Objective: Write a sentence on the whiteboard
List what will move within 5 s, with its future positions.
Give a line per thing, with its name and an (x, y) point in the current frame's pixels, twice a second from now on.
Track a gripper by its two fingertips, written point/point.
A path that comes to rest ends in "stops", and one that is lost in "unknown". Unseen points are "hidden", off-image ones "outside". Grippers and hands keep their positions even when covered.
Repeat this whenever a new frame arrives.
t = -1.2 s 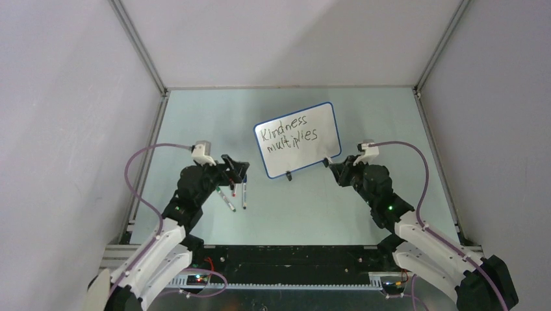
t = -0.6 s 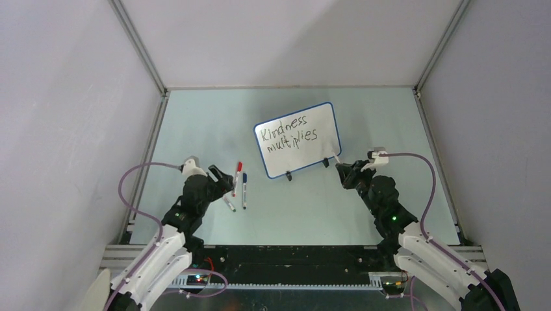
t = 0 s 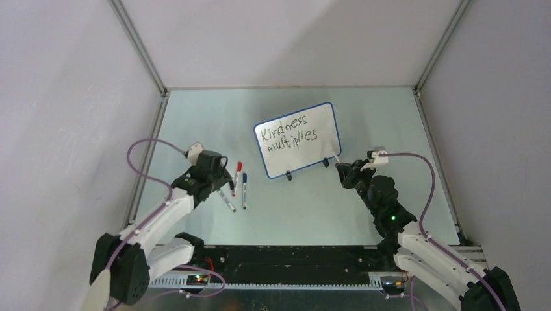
white marker with black tip: (338, 160) (338, 160) (338, 160) (332, 164) (299, 180) (271, 185) (258, 186) (256, 188) stops
black marker cap: (232, 186) (232, 186) (232, 186) (233, 185) (235, 174) (240, 172) stops
robot's left gripper: (214, 183)/(226, 175) (221, 186)/(231, 182) (226, 185)/(232, 183) (231, 184)/(231, 184) (234, 169)/(234, 169) (240, 176)/(240, 176) (240, 172)/(240, 172) stops
robot's right gripper: (338, 163)/(339, 163) (338, 163)/(339, 163) (338, 163)/(339, 163) (333, 165)/(334, 165) (297, 181)/(298, 180) (269, 189)/(270, 188) (258, 190)/(259, 189) stops

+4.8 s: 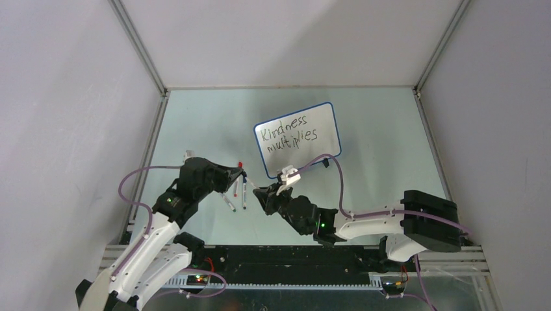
white marker with black tip: (253, 186) (254, 185) (254, 184) (252, 182) (247, 179) (244, 178) (237, 182) (226, 184) stops
black marker cap: (241, 172) (242, 172) (242, 172) (243, 171) (238, 169) (236, 171) (233, 177) hidden hidden (214, 174) (214, 174)
robot's left gripper: (241, 170)/(241, 170) (240, 171)/(240, 171) (241, 170)/(241, 170) (243, 171)/(243, 171) (238, 169)/(238, 169) (237, 170)/(237, 170) (230, 179)/(230, 179) (209, 174)/(209, 174) (206, 176)/(210, 173) (185, 170)/(205, 154) (177, 171)/(201, 163)
robot's right gripper: (255, 189)/(256, 188) (256, 187)/(257, 187) (255, 187)/(256, 187) (254, 184)/(255, 184) (246, 178)/(247, 177) (245, 178)/(246, 177) (243, 181)/(263, 171) (274, 178)/(294, 170) (334, 164)/(355, 163) (362, 159)/(384, 164) (369, 157)/(392, 159)

